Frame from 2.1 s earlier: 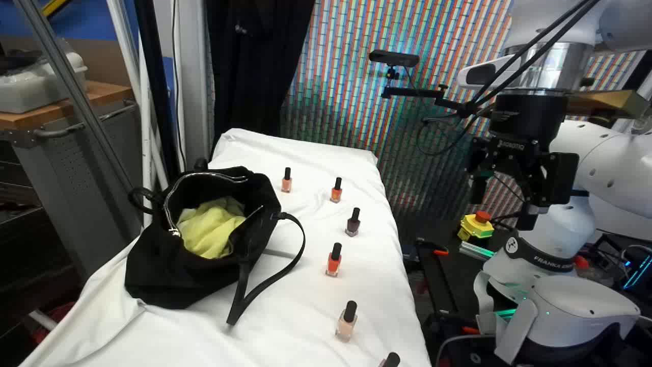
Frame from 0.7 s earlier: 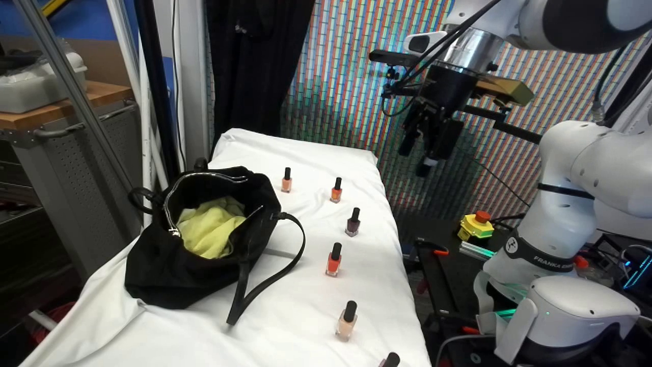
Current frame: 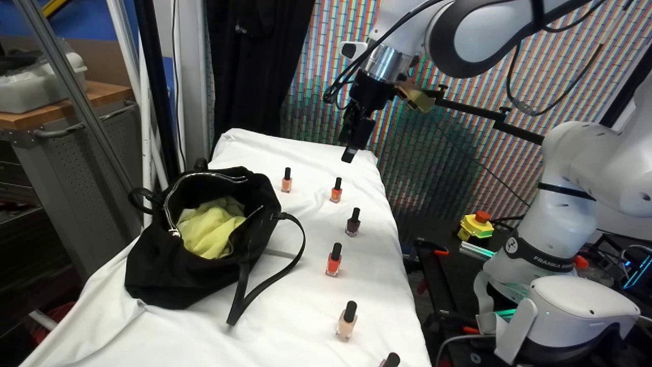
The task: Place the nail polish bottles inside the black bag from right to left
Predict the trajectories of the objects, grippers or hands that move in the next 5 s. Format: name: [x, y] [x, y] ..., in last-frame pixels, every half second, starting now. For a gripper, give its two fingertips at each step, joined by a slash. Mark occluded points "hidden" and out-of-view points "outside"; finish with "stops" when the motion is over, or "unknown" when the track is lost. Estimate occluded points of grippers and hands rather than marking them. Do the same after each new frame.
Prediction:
gripper: [341, 142]/[345, 160] [314, 146]/[316, 166] [306, 151]/[306, 170] [297, 163]/[295, 180] [291, 168]/[288, 184] [290, 173]/[286, 189] [288, 177]/[285, 193] [289, 177]/[286, 193] [289, 178]/[286, 193] [289, 182]/[287, 193] [289, 186]/[287, 192]

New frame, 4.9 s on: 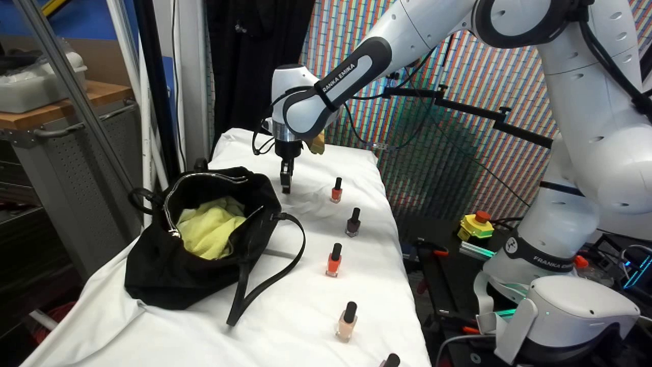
peach nail polish bottle: [286, 180] [287, 178] [281, 185] [274, 192] [252, 197] [227, 201] [219, 212] [221, 227] stops
gripper: [288, 186]/[287, 192] [289, 184]/[288, 191] [286, 176]/[287, 184] [276, 191]/[279, 203] [255, 210]/[259, 226] [224, 208]/[225, 223] [210, 196]/[208, 210] [208, 186]/[202, 209] [215, 177]/[208, 208] [269, 163]/[268, 191] [328, 150]/[328, 172]

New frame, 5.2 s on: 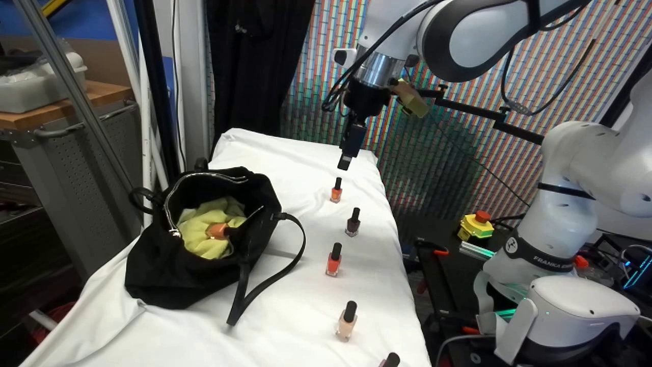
gripper: [343, 149]/[342, 168] [361, 156]/[357, 172] [357, 174]/[351, 189] [355, 184]/[348, 199] [353, 187]/[345, 202] [348, 190]/[339, 202] [344, 196]/[335, 209] [342, 191]/[333, 204] [339, 179]/[329, 191] [338, 182]/[329, 194] [338, 189]/[329, 202]

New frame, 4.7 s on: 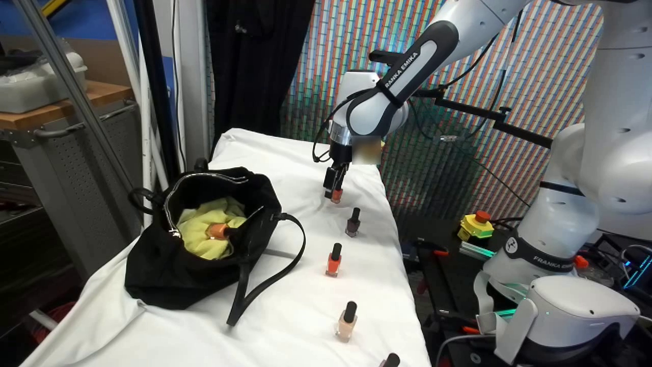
orange nail polish bottle: [336, 191] [336, 191] [336, 191] [336, 190] [334, 187] [327, 179] [309, 167] [283, 178] [257, 190] [232, 196] [218, 194]
gripper: [338, 185]/[329, 197] [338, 189]/[330, 202] [338, 191]/[330, 202] [336, 196]/[332, 202] [337, 196]/[334, 203] [326, 181]/[324, 189] [306, 165]/[304, 175] [279, 170]/[279, 183] [249, 182]/[250, 198] [222, 189]/[221, 205] [211, 186]/[209, 201]

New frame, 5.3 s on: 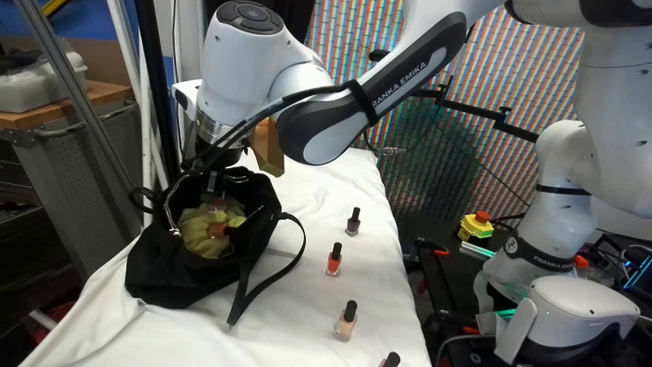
orange nail polish bottle: [214, 195] [233, 219] stops
gripper: [209, 182]/[206, 201] [211, 172]/[205, 206] [241, 175]/[240, 209] [301, 170]/[302, 199] [352, 170]/[348, 190] [371, 182]/[364, 198] [376, 197]/[365, 211] [374, 210]/[361, 224] [368, 219]/[354, 233] [360, 222]/[345, 237] [357, 220]/[341, 235]

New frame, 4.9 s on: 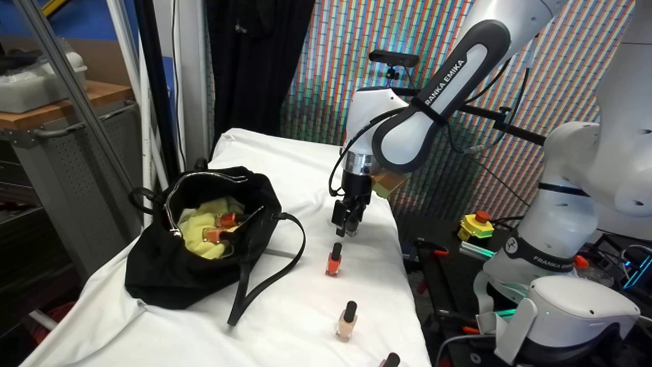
dark purple nail polish bottle: [354, 223] [354, 223] [354, 223] [354, 223] [356, 225] [352, 211] [329, 197] [294, 211] [252, 244] [230, 217] [217, 201]
gripper: [357, 220]/[341, 235] [360, 222]/[344, 236] [360, 222]/[345, 237] [357, 228]/[348, 237] [358, 231]/[352, 238] [354, 216]/[349, 225] [332, 193]/[327, 204] [300, 198]/[294, 213] [262, 214]/[255, 232] [238, 210]/[230, 227] [224, 198]/[216, 214]

